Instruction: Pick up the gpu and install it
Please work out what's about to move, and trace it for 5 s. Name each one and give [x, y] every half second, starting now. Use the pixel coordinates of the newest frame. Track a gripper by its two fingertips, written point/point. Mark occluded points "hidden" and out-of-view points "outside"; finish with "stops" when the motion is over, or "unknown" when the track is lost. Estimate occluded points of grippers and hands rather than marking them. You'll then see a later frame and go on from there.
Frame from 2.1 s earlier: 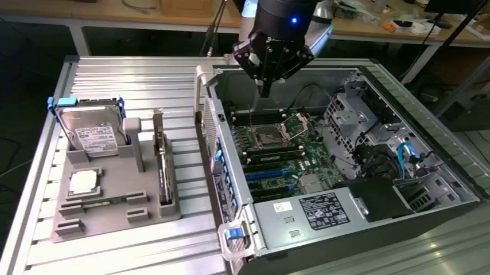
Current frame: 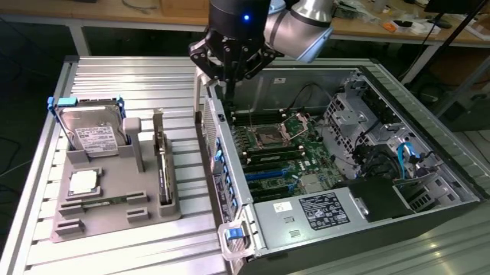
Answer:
gripper: [229, 94]/[229, 94] [214, 95]/[214, 95] [200, 96]/[200, 96] [186, 97]/[186, 97] [172, 97]/[172, 97] [153, 98]/[152, 98] [143, 99]/[143, 99] [143, 99]/[143, 99] [143, 99]/[143, 99] [144, 99]/[142, 99] [152, 98]/[134, 99]

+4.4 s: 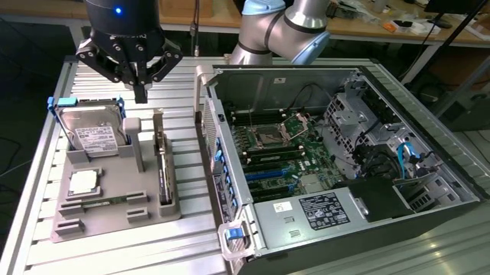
gripper: [144, 99]/[143, 99] [150, 99]/[136, 99] [158, 97]/[127, 99] [160, 100]/[125, 101] [159, 107]/[125, 108] [160, 115]/[125, 117] [169, 118]/[135, 120] [172, 123]/[138, 125] [172, 127]/[140, 129] [173, 131]/[141, 134] [174, 135]/[142, 138]

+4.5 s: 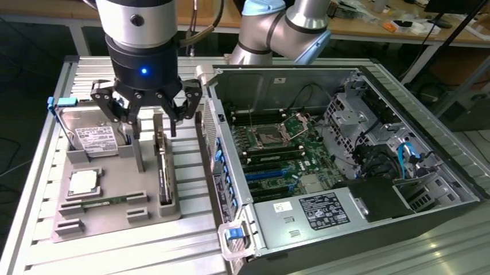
gripper: [173, 131]/[141, 134] [174, 135]/[142, 138] [175, 138]/[143, 142] [175, 141]/[144, 145] [175, 144]/[145, 149] [175, 148]/[146, 152] [176, 151]/[147, 155] [176, 154]/[147, 159] [176, 157]/[148, 162] [176, 160]/[149, 165] [177, 162]/[149, 166]

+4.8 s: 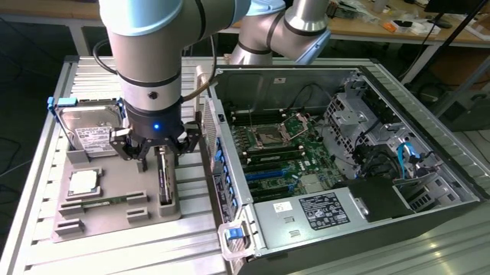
gripper: [177, 162]/[149, 166] [177, 162]/[149, 166] [177, 163]/[149, 167] [177, 164]/[149, 167] [176, 164]/[150, 168] [171, 165]/[155, 167] [168, 166]/[159, 167] [168, 166]/[159, 167] [168, 163]/[158, 164] [167, 161]/[158, 162] [167, 159]/[158, 160]

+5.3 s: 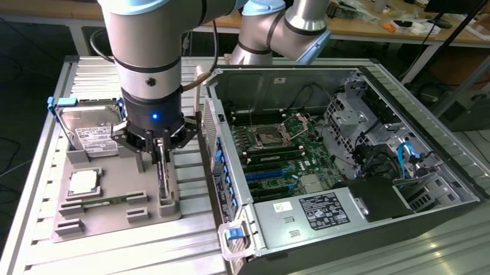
graphics card with metal bracket: [162, 154] [161, 152] [161, 148] [160, 145] [159, 141] [158, 137] [158, 132] [157, 128] [157, 126] [156, 123] [156, 120]
gripper: [167, 158]/[158, 159] [167, 154]/[157, 156] [166, 152]/[156, 153] [166, 148]/[156, 149] [165, 143]/[155, 144] [164, 136]/[154, 137] [164, 130]/[153, 131] [164, 127]/[152, 128] [163, 125]/[152, 126] [163, 123]/[152, 124] [163, 119]/[151, 120]

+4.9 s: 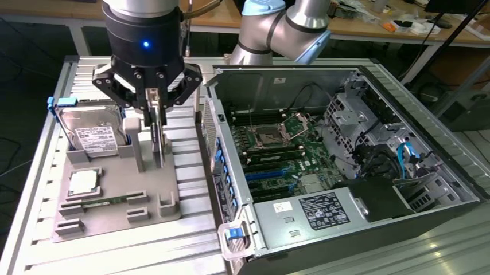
graphics card with metal bracket: [156, 121] [155, 115] [154, 104] [153, 96] [153, 89] [155, 85] [157, 81] [163, 78] [174, 78] [193, 77] [208, 77]
gripper: [163, 121]/[151, 122] [162, 113]/[150, 114] [161, 100]/[148, 101] [160, 91]/[146, 91] [159, 83]/[145, 83] [158, 75]/[144, 75] [161, 75]/[147, 75] [168, 74]/[155, 75] [183, 74]/[170, 75] [197, 74]/[185, 74] [211, 73]/[198, 74]

